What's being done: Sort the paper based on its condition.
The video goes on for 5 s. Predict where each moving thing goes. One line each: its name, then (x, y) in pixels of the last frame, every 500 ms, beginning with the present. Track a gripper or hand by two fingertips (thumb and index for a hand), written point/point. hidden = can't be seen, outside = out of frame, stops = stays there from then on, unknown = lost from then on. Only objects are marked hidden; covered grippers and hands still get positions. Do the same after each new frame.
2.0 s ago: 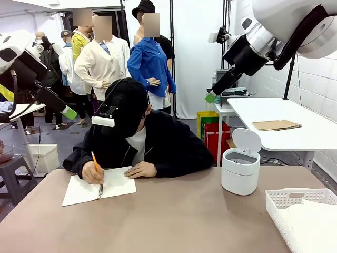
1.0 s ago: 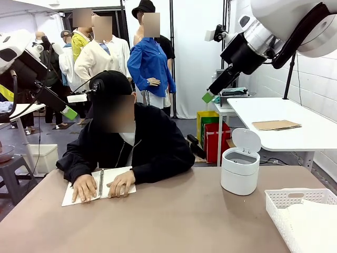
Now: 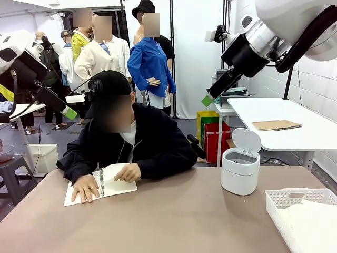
orange pencil: hidden hidden hidden (90, 188) (90, 188) (90, 188) (90, 188) (90, 188) (90, 188) (91, 183) (95, 171)
white notebook sheet: (118, 176) (116, 173) (121, 169) (126, 164) (132, 163) (138, 164) (136, 162) (123, 157) (137, 156) (161, 157) (165, 159)
hand on the left: (98, 188)/(98, 197) (98, 188)/(98, 197) (98, 188)/(98, 197) (97, 189)/(96, 197) (97, 189)/(95, 197) (97, 188)/(95, 197) (100, 175)/(101, 187) (110, 156)/(120, 163) (102, 161)/(109, 166) (91, 166)/(99, 170) (97, 162)/(105, 166)
hand on the right: (121, 172)/(115, 180) (128, 167)/(125, 173) (134, 163)/(127, 171) (139, 159)/(130, 168) (145, 159)/(134, 168) (152, 160)/(140, 170) (151, 159)/(141, 168) (138, 154)/(134, 162) (147, 154)/(141, 162) (163, 155)/(159, 164) (165, 155)/(162, 164)

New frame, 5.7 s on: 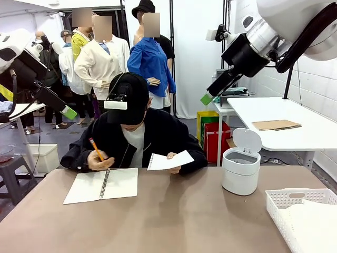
orange pencil: (100, 154) (98, 161) (97, 168) (96, 175) (94, 178) (92, 179) (91, 181) stops
hand on the left: (106, 158)/(113, 161) (105, 164)/(109, 168) (105, 170)/(105, 175) (105, 176)/(101, 182) (104, 178)/(97, 180) (103, 179)/(91, 178) (103, 175)/(92, 179) (103, 172)/(95, 180) stops
robot's right gripper: (216, 96)/(203, 102) (213, 109)/(198, 100) (210, 131)/(195, 113) (207, 143)/(193, 121) (207, 142)/(193, 120) (209, 156)/(195, 134) (199, 164)/(186, 142) (189, 167)/(178, 144) (188, 166)/(177, 143) (183, 163)/(176, 149) (179, 157)/(178, 155)

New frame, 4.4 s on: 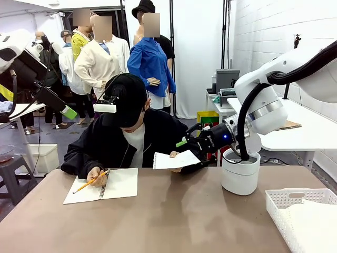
orange pencil: (91, 182) (91, 182) (91, 182) (91, 182) (95, 177) (104, 170) (113, 170) (116, 170) (117, 169) (115, 170) (111, 170)
white notebook sheet: (175, 160) (174, 159) (172, 158) (181, 151) (207, 149) (244, 151) (290, 172) (303, 182) (306, 189) (306, 199) (309, 211)
hand on the left: (103, 172)/(95, 178) (103, 172)/(95, 178) (103, 172)/(95, 178) (103, 172)/(95, 178) (105, 172)/(102, 177) (107, 171)/(113, 176) (118, 173)/(120, 178) (122, 173)/(123, 178) (123, 173)/(124, 178) (120, 173)/(119, 178) (116, 172)/(115, 178)
hand on the right: (171, 156)/(168, 166) (171, 155)/(167, 165) (171, 154)/(166, 164) (170, 155)/(165, 164) (153, 162)/(149, 170) (126, 173)/(123, 178) stops
robot's right gripper: (184, 164)/(176, 148) (180, 158)/(178, 154) (179, 156)/(179, 156) (181, 145)/(180, 144) (203, 143)/(203, 143) (243, 142)/(243, 142) (293, 162)/(292, 162) (308, 182)/(308, 182) (305, 180)/(305, 179) (303, 190)/(302, 190) (307, 202)/(306, 202)

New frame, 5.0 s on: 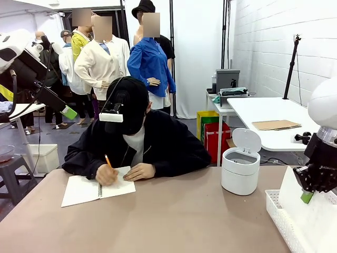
open spiral notebook: (100, 186) (100, 186) (100, 186) (100, 186) (100, 186) (100, 186) (100, 186) (100, 186) (100, 186) (100, 186) (106, 185)
orange pencil: (111, 170) (111, 170) (111, 170) (111, 169) (110, 169) (108, 170) (102, 171) (104, 169) (94, 170) (84, 171) (103, 181)
white notebook sheet: (309, 211) (307, 211) (305, 212) (307, 218) (309, 222) (310, 225) stops
white notebook sheet: (117, 182) (117, 182) (117, 182) (117, 182) (117, 182) (117, 182) (117, 182) (117, 182) (117, 182) (117, 182) (124, 183)
hand on the left: (116, 172)/(115, 178) (116, 172)/(115, 178) (116, 172)/(115, 178) (116, 172)/(115, 178) (116, 171)/(115, 177) (113, 172)/(111, 178) (107, 174)/(105, 180) (109, 172)/(107, 178) (98, 174)/(96, 180) (87, 176)/(84, 182) (106, 178)/(104, 188)
hand on the right: (127, 173)/(123, 178) (127, 173)/(123, 178) (127, 173)/(123, 178) (127, 173)/(123, 178) (127, 173)/(123, 178) (127, 173)/(123, 178) (127, 173)/(123, 178) (127, 173)/(123, 178) (127, 173)/(123, 178) (127, 173)/(123, 178) (129, 179)/(128, 188)
robot's right gripper: (307, 202)/(306, 202) (301, 207)/(300, 207) (305, 212)/(305, 212) (321, 214)/(308, 211) outside/(317, 208) outside/(329, 205) outside/(329, 204) outside/(319, 190) (295, 132)/(280, 149) (235, 107)/(224, 121) (206, 105)/(193, 114)

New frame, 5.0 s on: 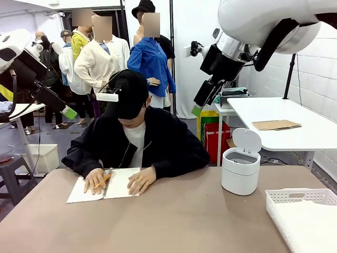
open spiral notebook: (106, 185) (114, 184) stops
orange pencil: (103, 181) (106, 187) (104, 187) (103, 187) (101, 189) stops
white notebook sheet: (124, 183) (131, 183) (131, 183) (131, 180) (131, 178) (130, 175) (130, 171) (131, 173) (133, 175) stops
hand on the left: (106, 178)/(104, 188) (107, 183)/(108, 190) (112, 183)/(110, 192) (112, 183)/(111, 192) (111, 184)/(109, 193) (109, 185)/(107, 194) (108, 186)/(106, 195) stops
hand on the right: (129, 179)/(128, 188) (122, 186)/(123, 198) (127, 182)/(123, 190) (132, 176)/(128, 182) (134, 172)/(131, 181) (139, 170)/(134, 182) (144, 168)/(135, 177) (144, 169)/(139, 176) (143, 169)/(142, 176) stops
robot's right gripper: (206, 105)/(193, 114) (207, 115)/(193, 122) (210, 118)/(196, 127) (210, 118)/(196, 127) (210, 117)/(196, 126) (208, 111)/(193, 120) stops

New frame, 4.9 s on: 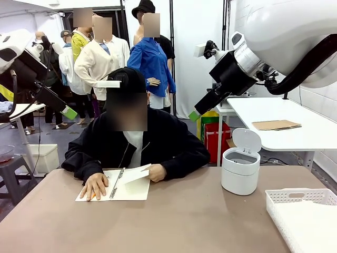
orange pencil: (98, 190) (98, 190) (98, 190) (99, 189) (100, 185) (100, 173) (95, 174) (96, 178) (102, 172) (97, 176) (92, 180)
white notebook sheet: (135, 174) (137, 173) (139, 171) (138, 177) (132, 186) (133, 186) (133, 185) (134, 181) (130, 172) (147, 165) (164, 158)
hand on the left: (107, 186)/(105, 195) (107, 186)/(105, 195) (107, 186)/(104, 195) (106, 185)/(103, 193) (103, 180)/(102, 186) (101, 169)/(103, 173) (98, 174)/(94, 173) (98, 176)/(104, 179) (114, 168)/(104, 173) (107, 172)/(100, 178) (100, 177)/(96, 182)
hand on the right: (144, 169)/(144, 176) (146, 168)/(145, 175) (147, 168)/(147, 173) (144, 173)/(149, 180) (141, 178)/(146, 189) (144, 181)/(147, 193) (144, 180)/(147, 191) (145, 180)/(147, 185) (142, 175)/(143, 180) (154, 167)/(152, 172) (165, 159)/(161, 165)

